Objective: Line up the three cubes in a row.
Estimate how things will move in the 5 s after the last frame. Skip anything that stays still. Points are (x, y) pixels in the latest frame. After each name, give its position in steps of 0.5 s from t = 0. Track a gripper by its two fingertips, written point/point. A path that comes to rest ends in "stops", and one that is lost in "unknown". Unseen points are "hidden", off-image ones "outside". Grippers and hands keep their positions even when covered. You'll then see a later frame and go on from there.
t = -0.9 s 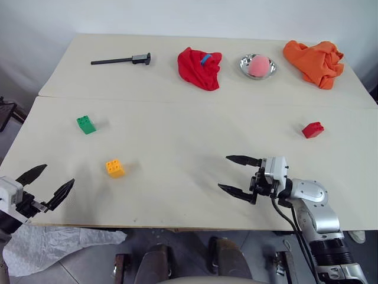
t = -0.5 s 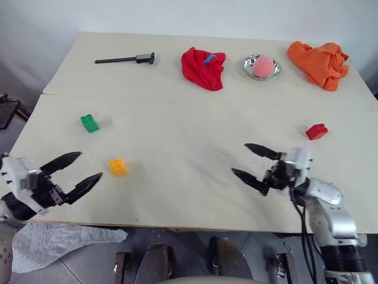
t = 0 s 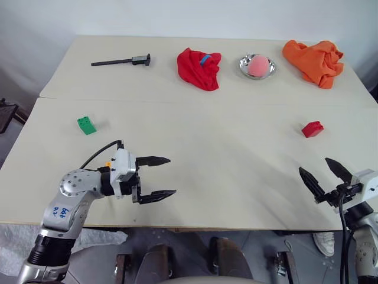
red toy block: (312, 130) (313, 130) (314, 130) (286, 138) (241, 153) (232, 157) (234, 158) (236, 158) (234, 158) (236, 159) (237, 159)
green toy block: (87, 125) (87, 125) (87, 125) (87, 125) (88, 124) (87, 125) (90, 124) (92, 123) (90, 123) (93, 122) (106, 122)
left gripper: (171, 160)/(177, 191) (174, 161)/(179, 192) (177, 162)/(182, 193) (174, 162)/(179, 192) (168, 162)/(174, 191) (127, 152)/(141, 179) (62, 179)/(84, 196) (34, 173)/(61, 179) (58, 120)/(84, 113) (82, 119)/(104, 116) (102, 121)/(114, 121)
right gripper: (325, 158)/(299, 167) (322, 143)/(300, 152) (319, 127)/(302, 136) (288, 132)/(279, 141) (241, 146)/(237, 159) (232, 135)/(232, 159) (219, 143)/(223, 174) (223, 140)/(223, 171) (243, 128)/(236, 155) (244, 129)/(236, 155) (248, 134)/(240, 159)

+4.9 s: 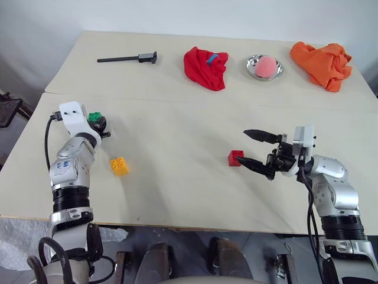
green toy block: (96, 121) (148, 129) (194, 146) (206, 156) stops
yellow toy block: (120, 166) (123, 165) hidden (124, 164) (122, 165) (122, 166) (122, 166) (139, 160) (157, 155) (169, 152) (170, 153)
left gripper: (90, 121)/(103, 118) (150, 122)/(157, 136) (197, 140)/(200, 154) (210, 149)/(211, 164) (195, 132)/(194, 158) (131, 147)/(138, 173) (73, 175)/(89, 195) (111, 163)/(121, 181) (149, 151)/(153, 167) (175, 144)/(175, 159) (174, 137)/(173, 157)
right gripper: (243, 131)/(235, 157) (270, 143)/(261, 168) (273, 148)/(263, 174) (268, 150)/(259, 176) (253, 147)/(246, 173) (234, 147)/(232, 177) (221, 147)/(223, 180) (236, 151)/(235, 183) (252, 154)/(246, 185) (263, 157)/(254, 186) (265, 156)/(256, 186)

